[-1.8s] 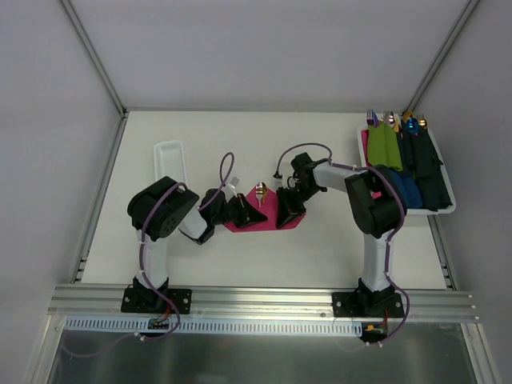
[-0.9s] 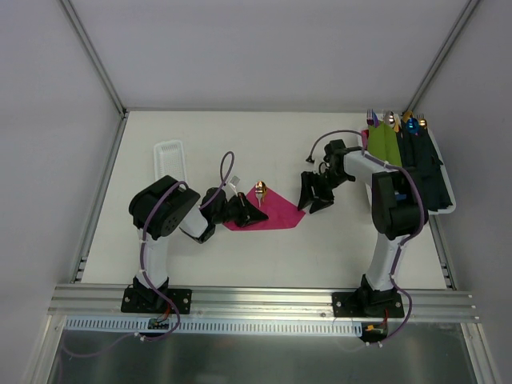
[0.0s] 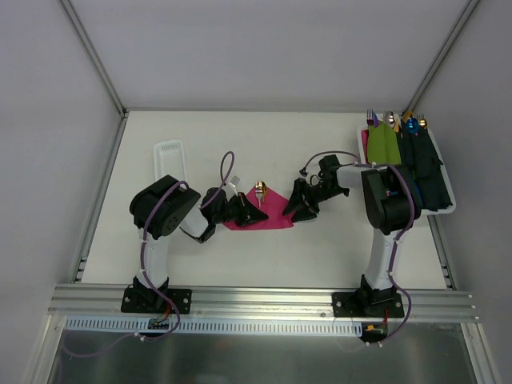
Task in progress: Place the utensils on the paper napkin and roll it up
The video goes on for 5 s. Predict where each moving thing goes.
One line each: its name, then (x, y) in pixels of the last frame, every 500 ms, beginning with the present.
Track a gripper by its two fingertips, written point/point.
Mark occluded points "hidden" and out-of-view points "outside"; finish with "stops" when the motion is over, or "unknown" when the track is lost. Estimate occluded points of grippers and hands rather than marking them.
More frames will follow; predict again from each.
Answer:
pink paper napkin: (261, 212) (262, 212) (263, 212) (263, 212) (259, 212) (254, 212) (252, 212) (250, 212) (249, 215) stops
robot's left gripper: (267, 216)/(267, 216) (267, 216)/(267, 216) (267, 216)/(267, 216) (267, 216)/(267, 216) (267, 216)/(267, 216) (267, 216)/(267, 216) (267, 216)/(267, 216) (266, 217)/(266, 217) (262, 220)/(262, 220) (255, 223)/(255, 223) (246, 226)/(247, 226)
robot's right gripper: (283, 214)/(290, 221) (284, 205)/(291, 210) (286, 202)/(292, 206) (289, 213)/(293, 216) (289, 209)/(289, 209) (270, 204)/(270, 204) (261, 210)/(261, 210) (257, 206)/(257, 206) stops

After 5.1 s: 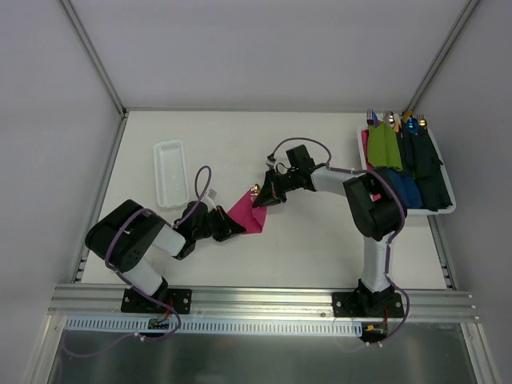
robot's left gripper: (245, 228)/(245, 228) (246, 227)/(246, 227) (245, 226)/(246, 226) (243, 223)/(244, 222) (236, 220)/(241, 216) (238, 213)/(242, 210) (238, 217)/(240, 215) (235, 214)/(236, 214) (233, 216)/(233, 216) stops
robot's right gripper: (253, 206)/(253, 206) (246, 212)/(246, 212) (243, 213)/(246, 215) (238, 206)/(242, 210) (238, 207)/(242, 210) (238, 207)/(242, 210) (238, 207)/(242, 210) (240, 202)/(243, 205) (245, 193)/(247, 196) (249, 214)/(251, 215) (246, 218)/(248, 219)

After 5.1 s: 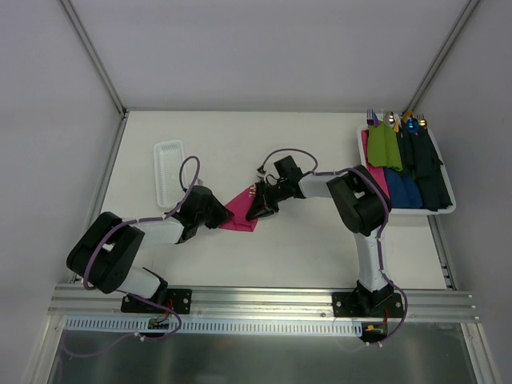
pink paper napkin: (241, 212) (240, 211) (241, 211) (242, 210) (245, 209) (255, 204) (263, 201) (265, 201) (265, 202) (266, 205) (267, 206)
gold spoon: (250, 204) (250, 204) (250, 204) (251, 204) (253, 203) (263, 196) (271, 193) (272, 193) (273, 194) hidden hidden
silver fork: (248, 207) (248, 207) (248, 207) (248, 207) (251, 206) (261, 199) (268, 196) (270, 196) (271, 197) hidden hidden
robot's left gripper: (229, 215)/(232, 213) (222, 216)/(223, 215) (231, 217)/(232, 216) (244, 211)/(245, 210) (242, 211)/(242, 210) (251, 207)/(251, 207) (264, 205)/(264, 204) (264, 205)/(264, 205) stops
robot's right gripper: (246, 218)/(247, 218) (246, 217)/(247, 218) (246, 217)/(247, 217) (248, 218)/(249, 218) (253, 215)/(256, 216) (277, 207)/(280, 206) (291, 215)/(296, 211) (278, 208)/(281, 207) (274, 214)/(275, 214) (270, 217)/(273, 216) (266, 188)/(267, 187)

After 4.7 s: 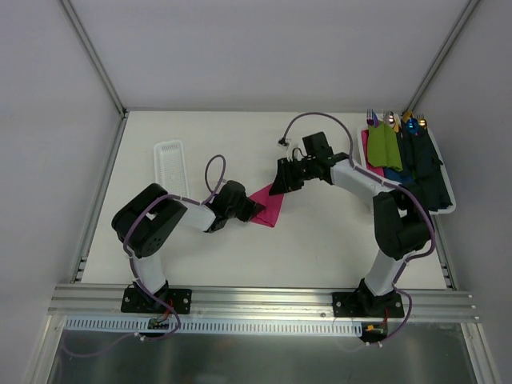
pink paper napkin: (267, 206) (267, 206) (266, 208) (266, 208) (266, 208) (264, 209) (263, 214) (261, 217) stops
robot's left gripper: (262, 209)/(262, 208) (261, 208)/(262, 208) (261, 208)/(261, 208) (253, 211)/(257, 208) (262, 214)/(264, 212) (262, 215)/(262, 215) (254, 224)/(254, 224) (254, 226)/(255, 226) (247, 228)/(249, 227) (251, 221)/(255, 220) (255, 229)/(257, 228)
robot's right gripper: (269, 194)/(271, 193) (267, 197)/(268, 197) (265, 203)/(265, 202) (264, 203)/(265, 203) (264, 203)/(265, 203) (263, 203)/(267, 202) (272, 193)/(274, 192) (261, 213)/(261, 213) (262, 219)/(262, 219) stops

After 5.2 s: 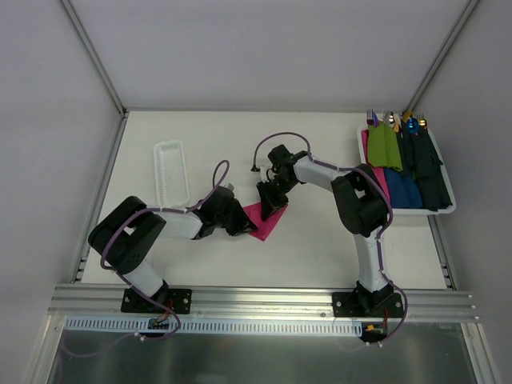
pink paper napkin: (262, 219) (262, 219) (262, 219) (262, 219) (260, 219) (253, 222) (249, 222) (249, 219) (249, 216) stops
gold spoon: (271, 216) (274, 218) (274, 218) (274, 218) (274, 218) (267, 220) (262, 221) (261, 218) (260, 215) hidden hidden
silver fork: hidden (271, 219) (271, 220) (271, 220) (271, 220) (264, 221) (259, 222) (258, 219) (257, 217) hidden hidden
robot's left gripper: (255, 228)/(255, 228) (251, 228)/(253, 228) (245, 227)/(249, 226) (248, 224)/(250, 223) (250, 225)/(251, 224) (232, 221)/(237, 218) (239, 225)/(242, 223) (244, 224)/(244, 224) stops
robot's right gripper: (263, 219)/(264, 219) (264, 220)/(264, 220) (264, 221)/(264, 221) (264, 221)/(264, 221) (264, 221)/(264, 221) (257, 223)/(257, 223) (249, 224)/(250, 224) (251, 219)/(251, 218) (259, 207)/(261, 207) (253, 205)/(255, 207) (253, 210)/(254, 211)

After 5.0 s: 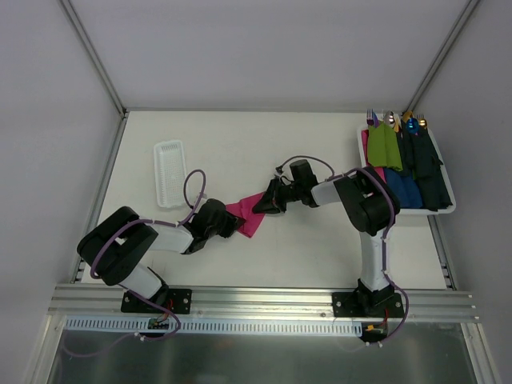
robot's left gripper: (242, 221)/(242, 220) (231, 217)/(236, 212) (212, 234)/(220, 225) (224, 223)/(230, 212) (237, 214)/(240, 204) (235, 204)/(240, 195) (234, 208)/(240, 201) (232, 218)/(237, 213) (226, 221)/(229, 218) (227, 216)/(231, 213) (231, 212)/(232, 212)

